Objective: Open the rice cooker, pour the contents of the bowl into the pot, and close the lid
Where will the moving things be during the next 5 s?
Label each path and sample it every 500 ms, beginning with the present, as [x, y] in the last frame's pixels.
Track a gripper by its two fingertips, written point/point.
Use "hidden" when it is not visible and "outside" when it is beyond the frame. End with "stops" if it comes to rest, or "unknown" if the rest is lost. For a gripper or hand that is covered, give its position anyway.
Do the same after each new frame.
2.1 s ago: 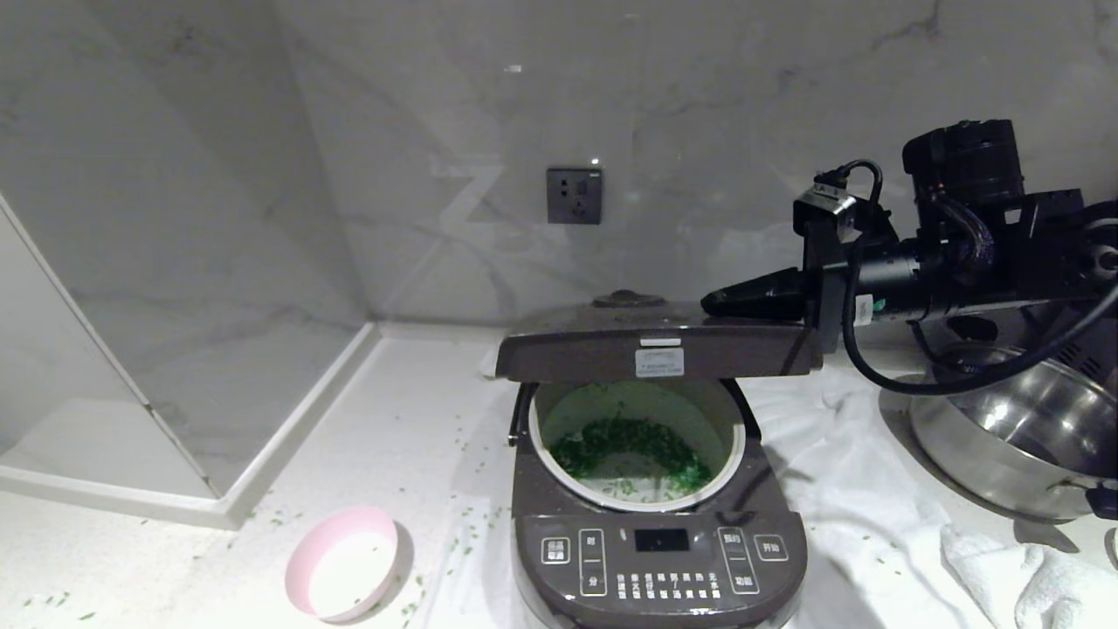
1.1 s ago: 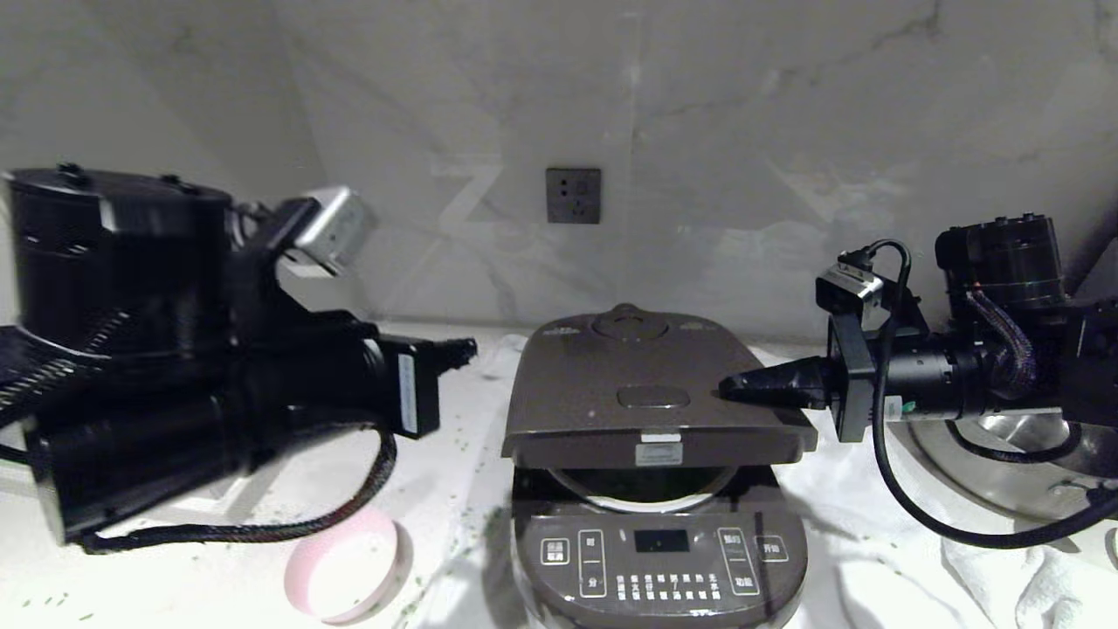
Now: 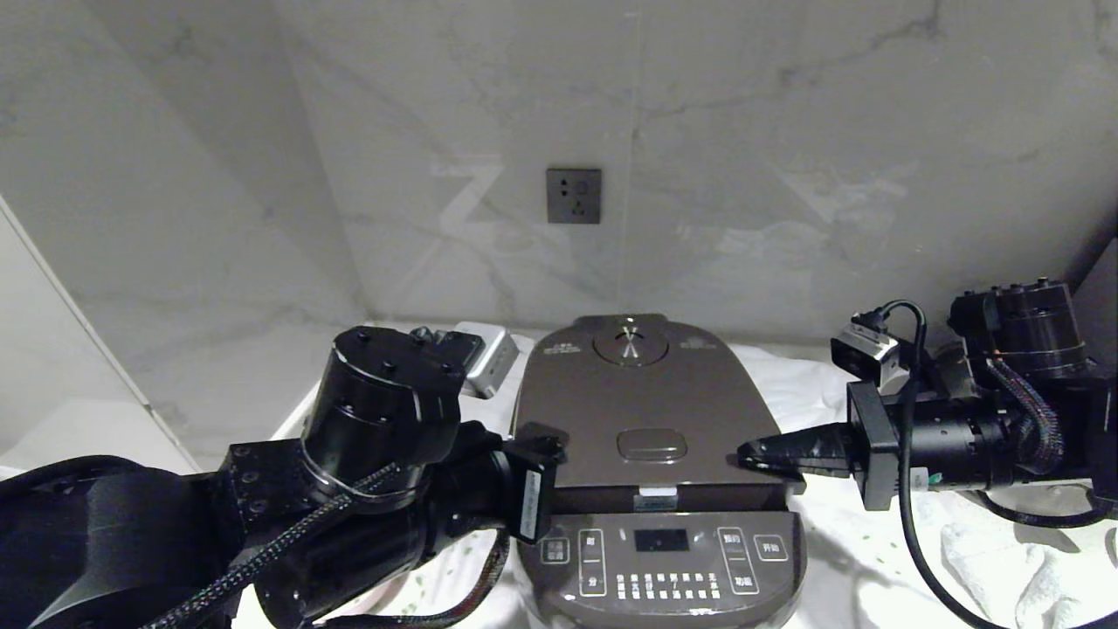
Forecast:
robot's left gripper: [550, 453]/[554, 454] [550, 470]/[553, 471] [548, 479]/[551, 480] [549, 485]/[552, 487] [541, 435]/[544, 436] [482, 341]/[486, 341] [325, 304]/[328, 305] outside outside outside outside
robot's right gripper: [747, 457]/[747, 458] [746, 467]/[746, 468] [740, 477]/[740, 477] [741, 484]/[741, 485] [752, 451]/[752, 452] [803, 376]/[803, 377] [871, 338]/[871, 339] [940, 356]/[941, 357] [1106, 390]/[1107, 389] outside [945, 472]/[946, 473]

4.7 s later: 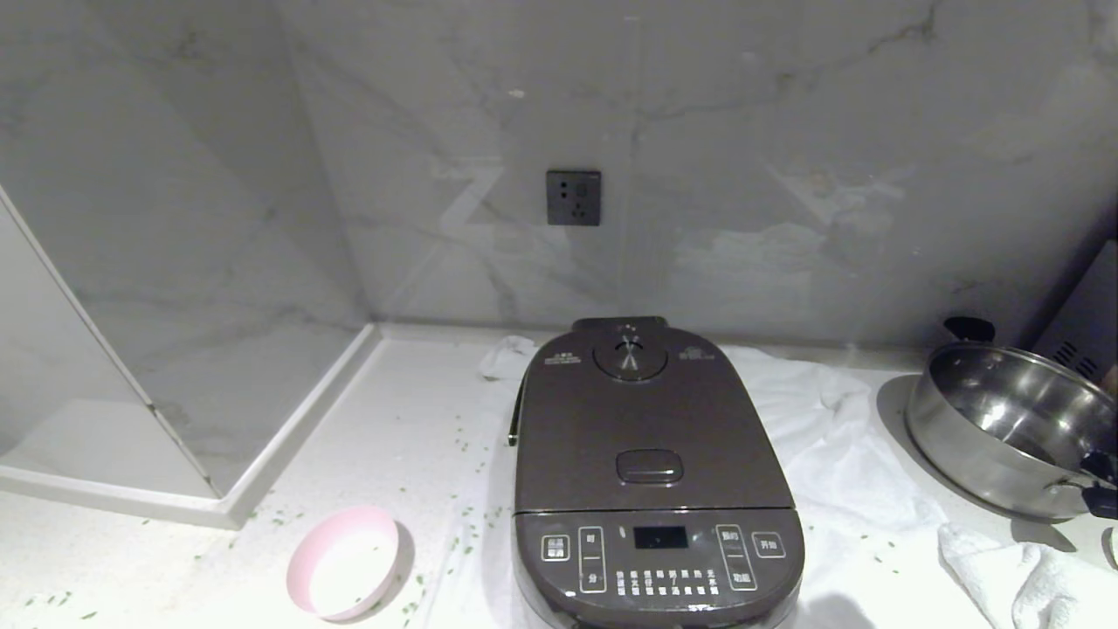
robot's right gripper: [1082, 464]/[1082, 464] [872, 462]/[873, 463] [733, 516]/[734, 516] [724, 553]/[725, 553] [767, 541]/[768, 541] [749, 543]/[750, 543] [728, 508]/[730, 508] [723, 523]/[724, 524] [704, 518]/[705, 518] [707, 531]/[708, 531] [717, 540]/[718, 540]

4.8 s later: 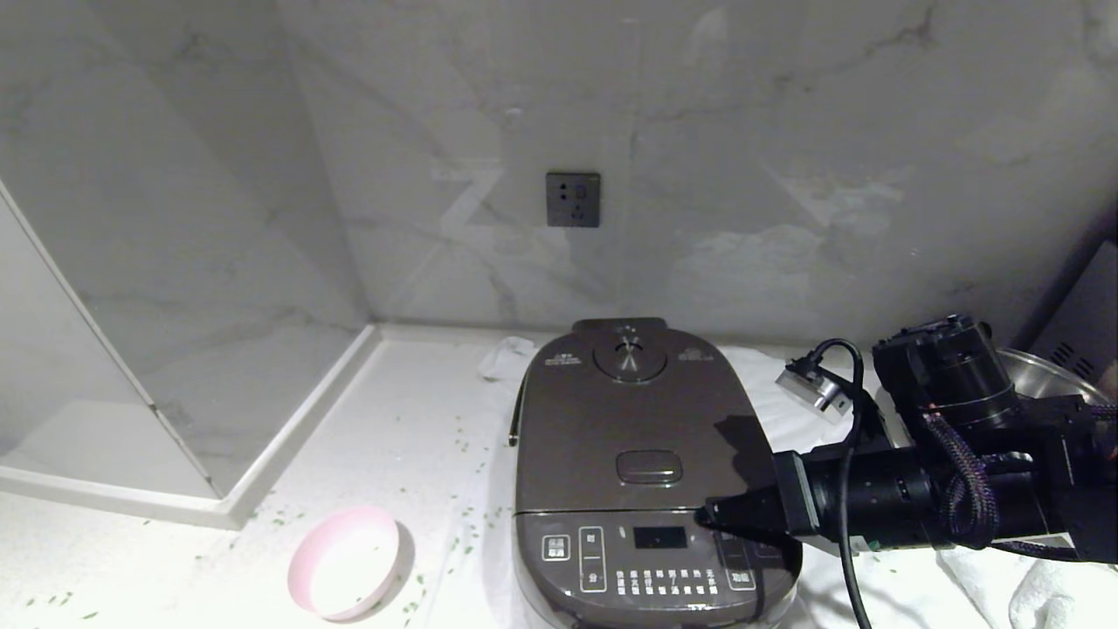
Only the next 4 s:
robot's right gripper: [712, 540]/[713, 540] [723, 542]/[724, 542] [725, 546]/[726, 546] [767, 447]/[768, 448] [926, 414]/[927, 414] outside outside outside outside

